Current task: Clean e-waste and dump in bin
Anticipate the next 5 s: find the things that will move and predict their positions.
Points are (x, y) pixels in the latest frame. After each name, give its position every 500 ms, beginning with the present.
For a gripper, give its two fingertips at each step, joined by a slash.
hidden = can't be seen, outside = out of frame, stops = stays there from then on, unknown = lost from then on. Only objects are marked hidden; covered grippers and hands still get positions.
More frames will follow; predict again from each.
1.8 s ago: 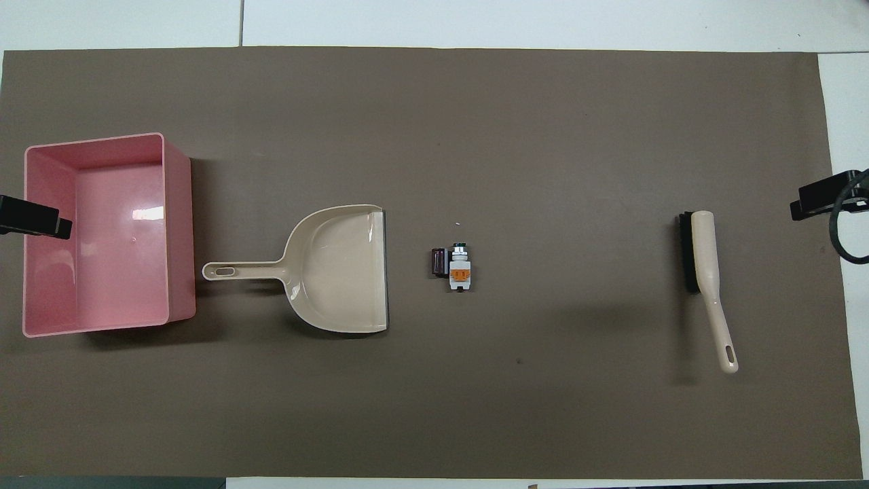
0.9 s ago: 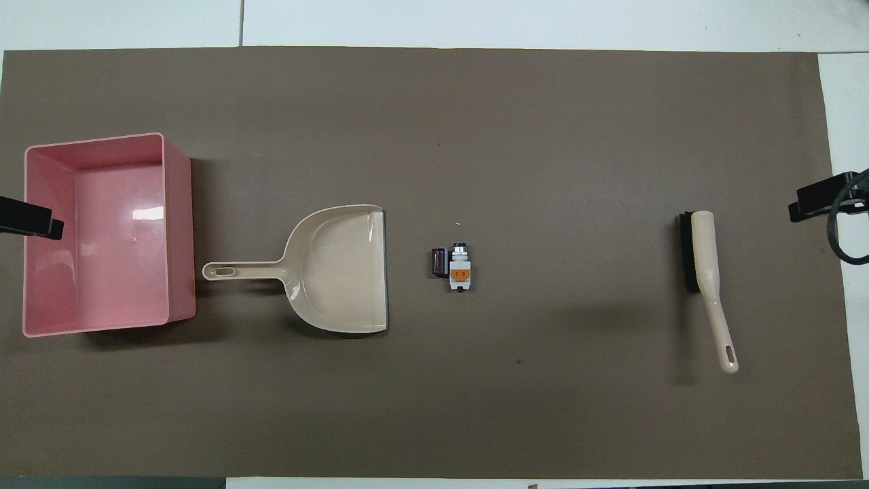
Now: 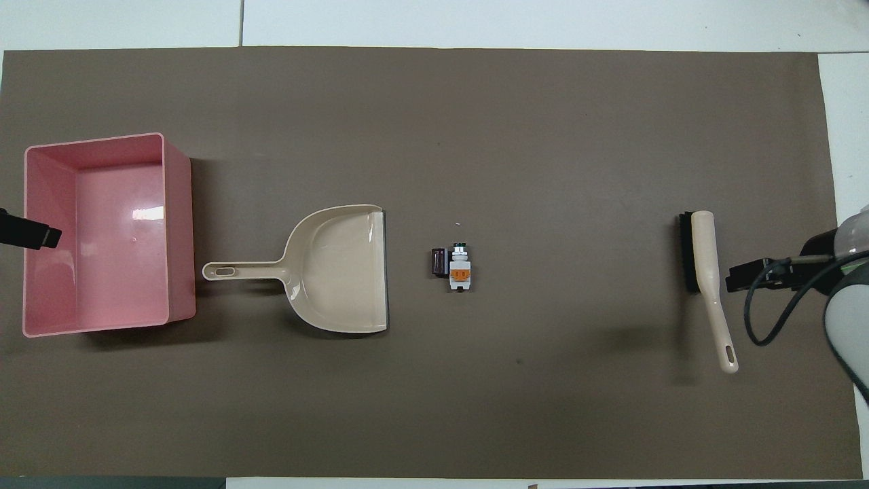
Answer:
beige hand brush: (707, 283) (707, 283) (707, 283) (707, 283) (707, 283) (707, 283) (703, 283) (679, 267) (610, 275) (553, 283) (549, 287)
robot's left gripper: (45, 237)/outside (87, 251)/(56, 192) (187, 267)/(179, 209) (244, 275)/(239, 224) (259, 287)/(252, 239) (263, 288)/(256, 242) (265, 286)/(257, 241) (267, 285)/(259, 241) (270, 272)/(267, 255) (264, 273)/(261, 255) (277, 273)/(277, 254)
robot's right gripper: (787, 287)/(727, 289) (760, 315)/(708, 318) (748, 320)/(701, 323) (740, 320)/(702, 324) (733, 320)/(705, 323) (729, 323)/(706, 326) (722, 324)/(709, 326) (705, 310)/(690, 312) (607, 312)/(591, 314) (565, 331)/(550, 332) (562, 335)/(546, 335)

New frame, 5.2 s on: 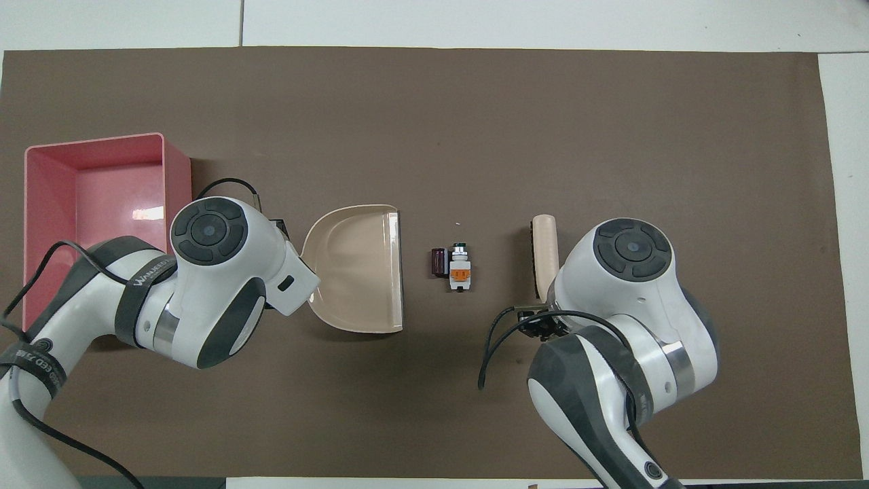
beige hand brush: (549, 287) (523, 297) (514, 301) (491, 299) (474, 295) (460, 296) (445, 297) (427, 297) (409, 298) (402, 297) (443, 287)
dark cylindrical capacitor: (439, 262) (439, 262) (439, 262) (439, 262) (434, 262) (413, 260) (408, 258) (378, 248) (356, 243) (366, 247) (360, 242)
white and orange push-button switch: (460, 268) (460, 268) (460, 268) (460, 268) (456, 268) (443, 268) (426, 269) (410, 265) (394, 264) (379, 262) (377, 258)
robot's right gripper: (560, 334)/(544, 334) (534, 346)/(519, 346) (523, 347)/(508, 348) (497, 347)/(482, 347) (478, 341)/(464, 340) (466, 346)/(452, 345) (450, 347)/(436, 347) (428, 345)/(414, 345) (410, 343)/(396, 342) (399, 351)/(385, 350) (441, 341)/(426, 340)

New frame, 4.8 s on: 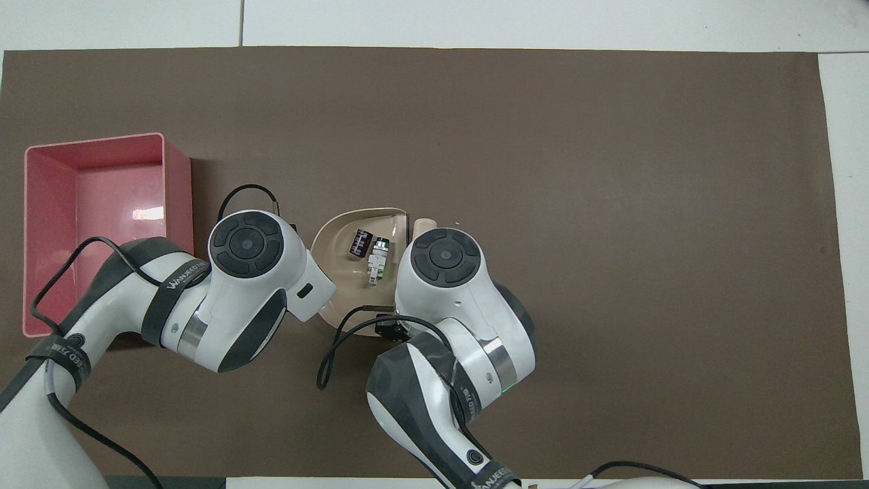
beige dustpan: (348, 272) (339, 267) (324, 259) (287, 243) (211, 227) (118, 223) (56, 228) (30, 240) (20, 245) (48, 237) (153, 231)
beige hand brush: (421, 292) (504, 277) (624, 269) (687, 274) (701, 281) (701, 285) (699, 287) stops
dark cylindrical capacitor: (360, 243) (355, 238) (332, 228) (310, 214) (231, 196) (149, 193) (86, 199) (113, 228) (138, 245) (126, 246) hidden
white and orange push-button switch: (379, 259) (372, 255) (358, 248) (323, 230) (250, 214) (166, 210) (102, 215) (130, 233) (168, 245) (174, 246) hidden
robot's left gripper: (291, 278)/(291, 260) (288, 273)/(289, 256) (270, 263)/(270, 245) (228, 248)/(228, 229) (155, 236)/(155, 216) (50, 237)/(48, 215) outside outside outside outside (84, 224)/(89, 201)
robot's right gripper: (424, 342)/(409, 341) (524, 323)/(508, 324) (644, 316)/(627, 317) (707, 322)/(692, 322) (717, 325)/(702, 325) (719, 329)/(704, 330) (716, 332)/(702, 333) (713, 333)/(699, 333) (719, 333)/(695, 333) (730, 330)/(688, 331) (753, 297)/(698, 300)

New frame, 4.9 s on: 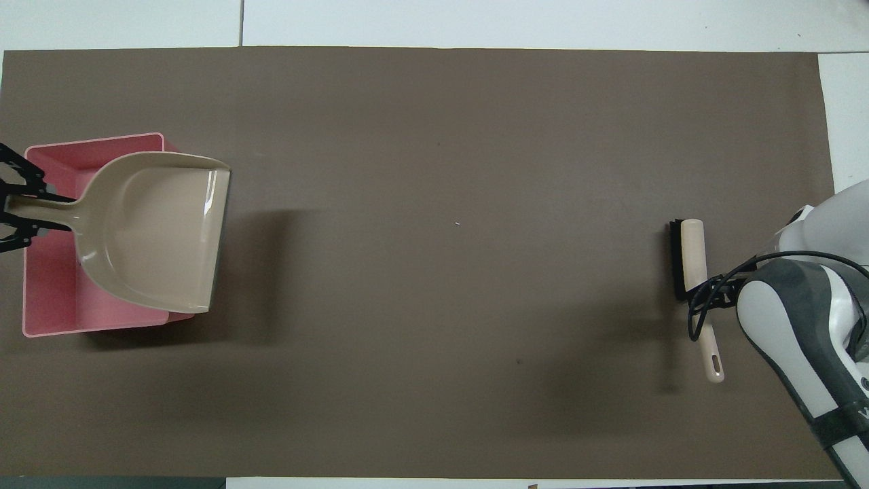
beige dustpan: (134, 228) (241, 244) (288, 247) (315, 240) stops
robot's left gripper: (59, 224)/(64, 201) (178, 239)/(182, 218) (232, 246)/(234, 226) (264, 240)/(265, 221) (267, 244)/(267, 226) (275, 253)/(275, 220) (255, 254)/(251, 203) (180, 249)/(159, 200) (152, 240)/(110, 206) (136, 223)/(78, 211) (78, 225)/(8, 225)
robot's right gripper: (750, 304)/(696, 307) (800, 247)/(736, 252) outside/(803, 232) (865, 218)/(790, 221) outside/(806, 220) stops

